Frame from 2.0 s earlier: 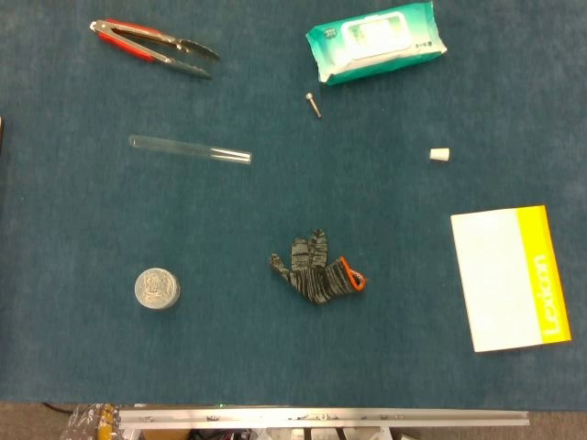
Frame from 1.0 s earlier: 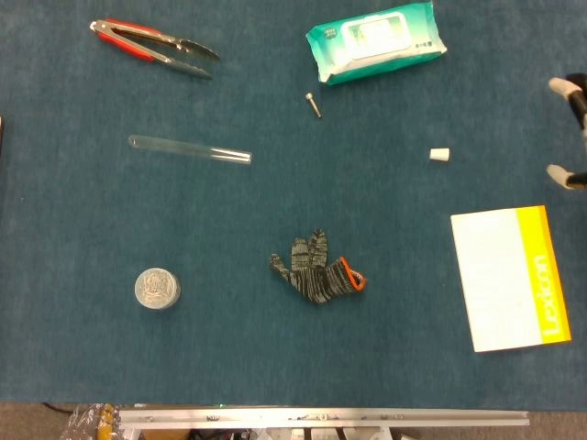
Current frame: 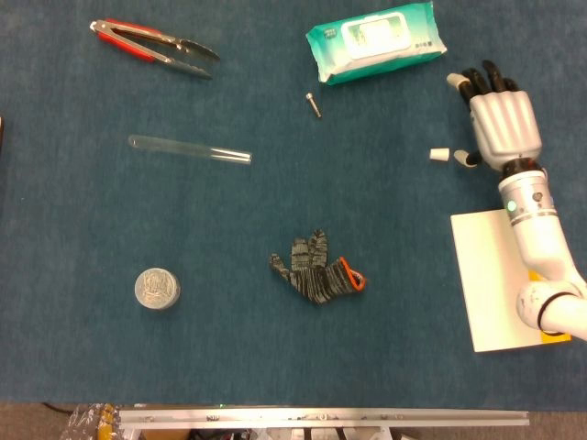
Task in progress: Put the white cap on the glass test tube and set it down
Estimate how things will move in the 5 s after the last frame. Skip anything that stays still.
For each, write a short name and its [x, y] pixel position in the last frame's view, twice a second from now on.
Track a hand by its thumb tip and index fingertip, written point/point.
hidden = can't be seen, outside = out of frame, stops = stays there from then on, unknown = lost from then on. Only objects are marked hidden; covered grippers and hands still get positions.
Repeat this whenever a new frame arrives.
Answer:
white cap: [439, 154] [436, 152] [430, 151] [427, 153] [427, 151] [427, 151] [427, 151] [427, 151] [427, 152] [422, 146] [428, 123]
right robot hand: [456, 154]/[449, 79] [446, 149]/[438, 78] [434, 146]/[426, 76] [426, 150]/[418, 73] [428, 150]/[421, 78] [440, 161]/[436, 123] [429, 160]/[426, 136] [427, 159]/[423, 143] [426, 159]/[423, 144] [421, 153]/[419, 137] [429, 132]/[427, 114]

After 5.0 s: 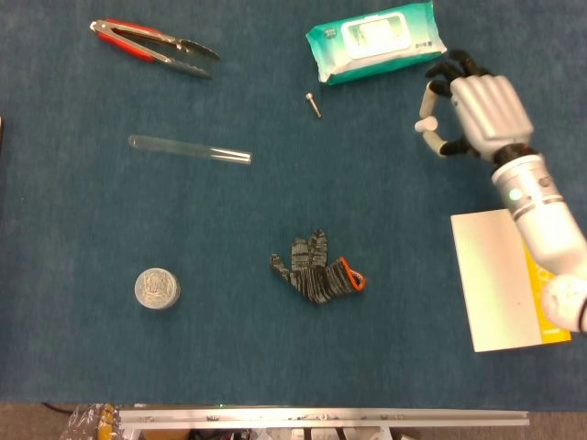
white cap: [426, 125] [458, 102] [469, 102] [474, 107] [480, 107] [485, 107] [492, 106] [499, 105] [504, 104] [509, 103] [511, 101]
left robot hand: outside [59, 236]/[73, 186] [114, 208]/[116, 174] [126, 181]/[130, 148] [140, 170]/[149, 140] [157, 162]/[166, 134] [170, 159]/[177, 136] [176, 159]/[181, 139] [182, 158]/[186, 142] [185, 157]/[187, 143] [187, 157]/[189, 143]
right robot hand: [427, 133]/[425, 115] [458, 112]/[458, 92] [470, 112]/[469, 92] [475, 117]/[474, 97] [481, 117]/[480, 97] [486, 116]/[486, 96] [492, 115]/[492, 96] [500, 113]/[500, 95] [505, 113]/[505, 94] [510, 111]/[510, 93] [512, 110]/[512, 92]

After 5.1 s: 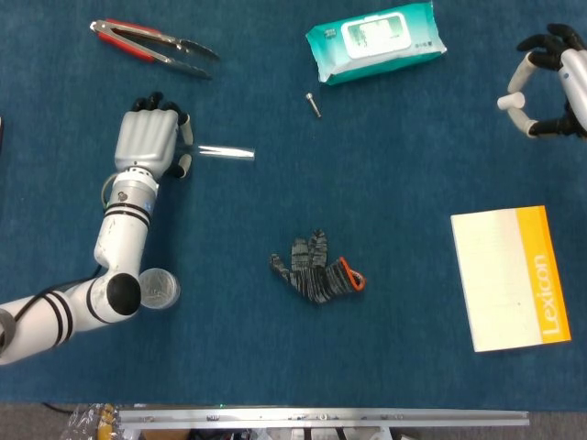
white cap: [511, 101] [499, 104] [459, 115] [393, 127] [351, 142] [329, 151] [314, 156] [308, 161] [305, 166] stops
glass test tube: [193, 149] [190, 151] [183, 155] [191, 172] [202, 172] [206, 174] [216, 177] [223, 180] [227, 181] stops
left robot hand: [188, 157]/[190, 143] [186, 159]/[188, 145] [178, 164]/[181, 148] [189, 181]/[192, 165] [200, 181]/[203, 166] [205, 183]/[209, 167] [214, 187]/[218, 171] [221, 189]/[226, 174] [227, 191]/[230, 175] stops
right robot hand: [512, 110]/[512, 92] [500, 113]/[500, 94] [460, 125]/[459, 104] [397, 137]/[395, 117] [356, 152]/[352, 132] [334, 160]/[329, 140] [318, 164]/[315, 145] [312, 170]/[308, 150] [309, 174]/[305, 155] stops

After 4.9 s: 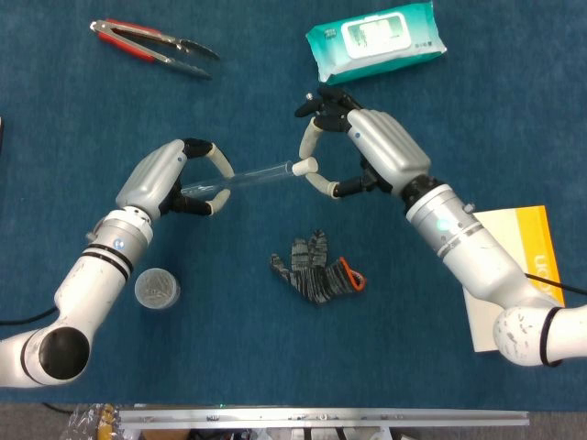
white cap: [305, 167] [302, 167] [303, 169] [302, 169] [302, 169] [300, 170] [297, 173] [294, 175] [291, 177] [289, 179] [266, 177]
glass test tube: [227, 181] [233, 186] [233, 185] [231, 184] [231, 185] [233, 186] [233, 186] [231, 185] [227, 184] [223, 182] [200, 181]
left robot hand: [227, 191]/[231, 176] [230, 194]/[234, 179] [229, 193]/[234, 179] [229, 193]/[233, 178] [229, 194]/[232, 178] [231, 195]/[234, 180] [232, 194]/[235, 180] [230, 194]/[232, 179] [226, 193]/[227, 178] [216, 191]/[217, 176] [192, 190]/[193, 175]
right robot hand: [309, 175]/[305, 156] [305, 175]/[302, 157] [306, 177]/[302, 158] [306, 177]/[302, 159] [305, 177]/[302, 159] [305, 178]/[300, 160] [301, 181]/[296, 163] [297, 184]/[293, 165] [294, 184]/[288, 164] [294, 180]/[281, 151] [313, 166]/[296, 123]

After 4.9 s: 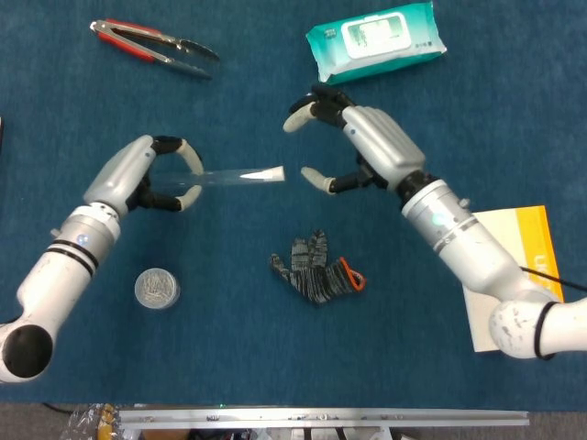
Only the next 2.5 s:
white cap: [273, 174] [237, 190] [226, 200] stops
glass test tube: [207, 179] [172, 190] [163, 192] stops
left robot hand: [199, 188]/[200, 173] [165, 199]/[166, 183] [156, 206]/[165, 167] [123, 192]/[132, 128] [22, 181]/[23, 112] outside
right robot hand: [304, 170]/[286, 128] [351, 147]/[334, 101] [423, 129]/[412, 81] [487, 131]/[480, 80] outside outside

